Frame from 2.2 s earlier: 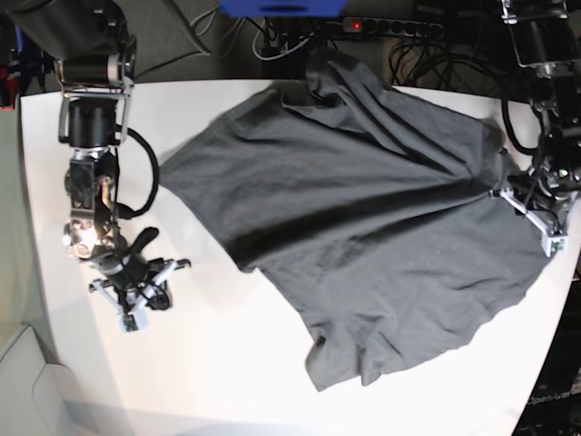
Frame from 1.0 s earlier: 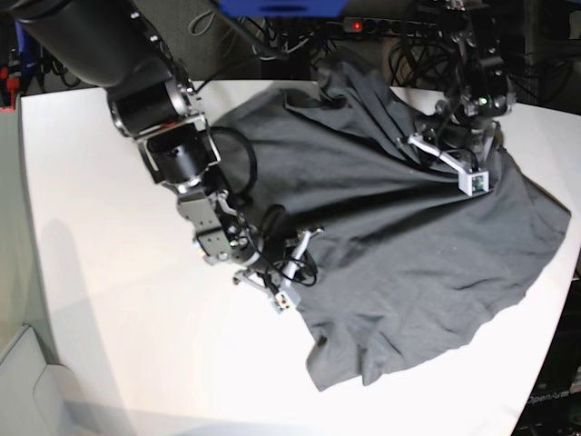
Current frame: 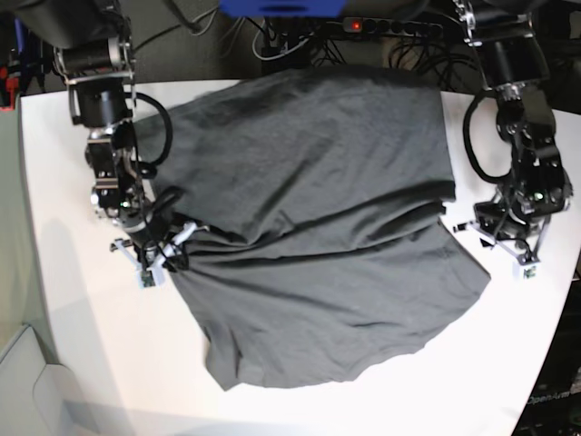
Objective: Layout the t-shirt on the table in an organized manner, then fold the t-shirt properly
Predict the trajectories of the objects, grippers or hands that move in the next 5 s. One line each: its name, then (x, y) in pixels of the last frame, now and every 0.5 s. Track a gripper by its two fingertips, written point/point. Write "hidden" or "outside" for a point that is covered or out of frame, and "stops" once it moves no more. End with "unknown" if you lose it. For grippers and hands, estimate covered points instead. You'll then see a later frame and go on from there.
dark grey t-shirt: (307, 224) (307, 223) (307, 223) (296, 223) (269, 221) (253, 220) (268, 219) (308, 219) (352, 221) stops
robot's left gripper: (494, 236)/(479, 239) (432, 173)/(416, 176) (420, 157)/(404, 160) (423, 156)/(407, 158) (424, 167)/(408, 170) (337, 164)/(322, 165) (406, 161)/(392, 163) (461, 192)/(448, 195) (525, 266)/(512, 271) (532, 205)/(518, 211) (512, 168)/(498, 174)
robot's right gripper: (190, 258)/(183, 259) (191, 300)/(183, 303) (230, 337)/(223, 338) (231, 306)/(224, 307) (149, 292)/(142, 291) (118, 279)/(112, 277) (131, 295)/(124, 295) (116, 280)/(109, 280) (119, 261)/(112, 261) (171, 306)/(164, 307) (193, 293)/(186, 293)

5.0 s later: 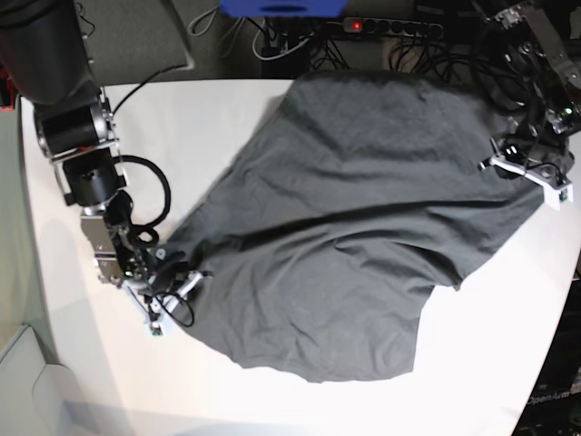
dark grey t-shirt: (352, 221) (298, 218) (288, 219) (296, 223) (315, 226) (315, 226) (315, 227) (310, 232) (302, 241) (294, 249) (287, 252)
robot's left gripper: (512, 168)/(498, 174) (497, 198)/(483, 203) (402, 211)/(389, 214) (441, 253)/(428, 257) (484, 319)/(468, 322) (463, 217)/(462, 217) (453, 192)/(453, 192) (449, 204)/(448, 205) (384, 207)/(384, 207) (419, 255)/(419, 255) (434, 289)/(434, 289)
robot's right gripper: (194, 294)/(187, 294) (113, 271)/(107, 270) (88, 229)/(86, 228) (96, 191)/(93, 192) (103, 253)/(100, 254) (168, 305)/(167, 305) (194, 303)/(193, 303) (123, 284)/(122, 284) (112, 266)/(111, 266) (108, 263)/(107, 263) (95, 238)/(94, 238)

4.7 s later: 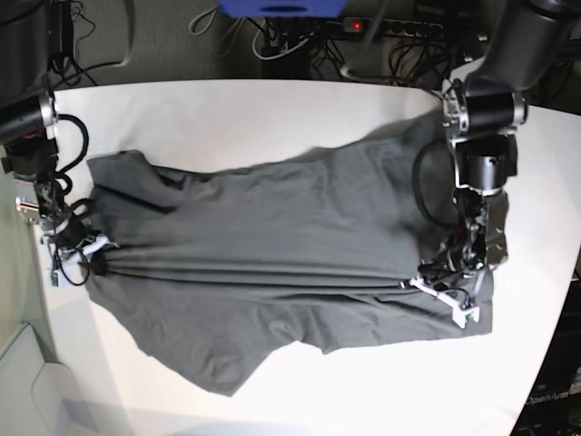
dark grey t-shirt: (290, 253) (284, 250) (277, 247) (272, 245) (272, 245) (271, 244) (271, 244) (271, 244) (271, 244) (274, 274) (274, 311)
robot's left gripper: (429, 279)/(429, 279) (444, 305)/(444, 305) (409, 247)/(409, 247) (407, 176)/(398, 176) (462, 138)/(433, 145) (470, 132)/(438, 143) (447, 139)/(413, 148) (439, 142)/(437, 142) (439, 142)/(437, 142) (448, 149)/(447, 149) (488, 328)/(486, 329)
robot's right gripper: (105, 251)/(104, 251) (83, 223)/(82, 222) (66, 222)/(66, 222) (81, 244)/(78, 243) (101, 266)/(82, 269) (116, 214)/(97, 219) (119, 190)/(99, 197) (123, 163)/(103, 171) (151, 145)/(132, 155) (127, 168)/(123, 170) (74, 346)/(69, 347)

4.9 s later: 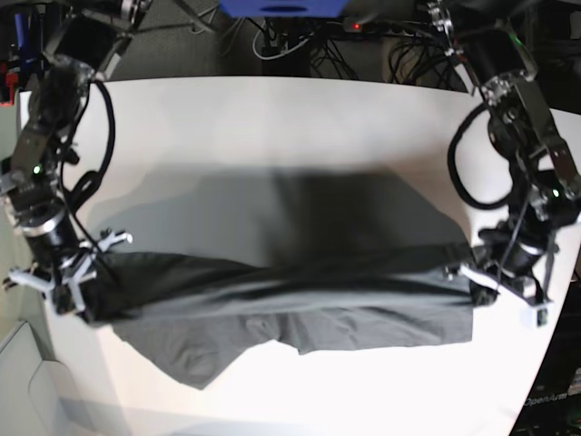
dark grey t-shirt: (277, 304) (262, 338) (247, 372) (265, 383) (259, 405) (260, 397) (302, 325) (312, 278) (310, 255) (310, 245) (310, 245)
robot's left gripper: (478, 289)/(476, 289) outside outside outside outside outside (522, 315)/(521, 316) (515, 228)/(514, 229) (506, 181)/(505, 181) (523, 164)/(505, 170) (469, 238)/(455, 245)
robot's right gripper: (97, 305)/(93, 307) outside outside outside outside outside (119, 286)/(115, 287) (173, 174)/(170, 176) (184, 120)/(175, 126) (132, 132)/(117, 141) (124, 278)/(120, 280)

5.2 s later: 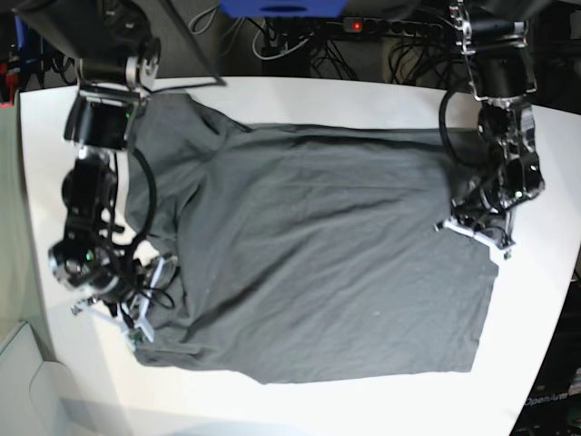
dark grey t-shirt: (310, 245) (312, 245) (320, 213) (321, 200) (321, 200) (321, 200) (321, 200) (323, 199) (325, 198) (327, 193) (342, 188)
robot's left gripper: (455, 233)/(455, 233) (467, 220)/(467, 221) (482, 199)/(482, 199) (481, 190)/(480, 190) (486, 204)/(485, 204) (487, 200)/(487, 200) (485, 193)/(485, 193) (489, 187)/(489, 188) stops
robot's right gripper: (149, 299)/(147, 300) (192, 275)/(190, 276) (184, 193)/(183, 194) (174, 227)/(173, 228) (127, 301)/(119, 305) (152, 296)/(125, 307) (159, 285)/(133, 294) (148, 289)/(122, 295) (162, 279)/(154, 281) (151, 260)/(149, 261) (249, 153)/(248, 155)

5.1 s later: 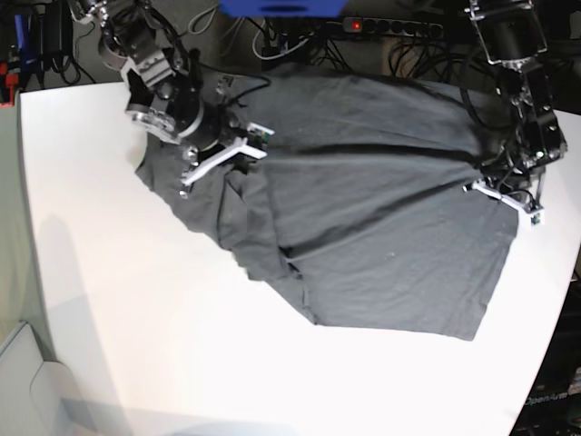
robot's right gripper: (242, 153)/(240, 159) (233, 188)/(214, 224) (259, 202)/(237, 232) (253, 213)/(234, 235) (254, 215)/(234, 237) (258, 220)/(239, 242) (258, 221)/(239, 241) (247, 231)/(241, 238) (209, 279)/(206, 282) (248, 252)/(226, 273) (255, 226)/(233, 248)

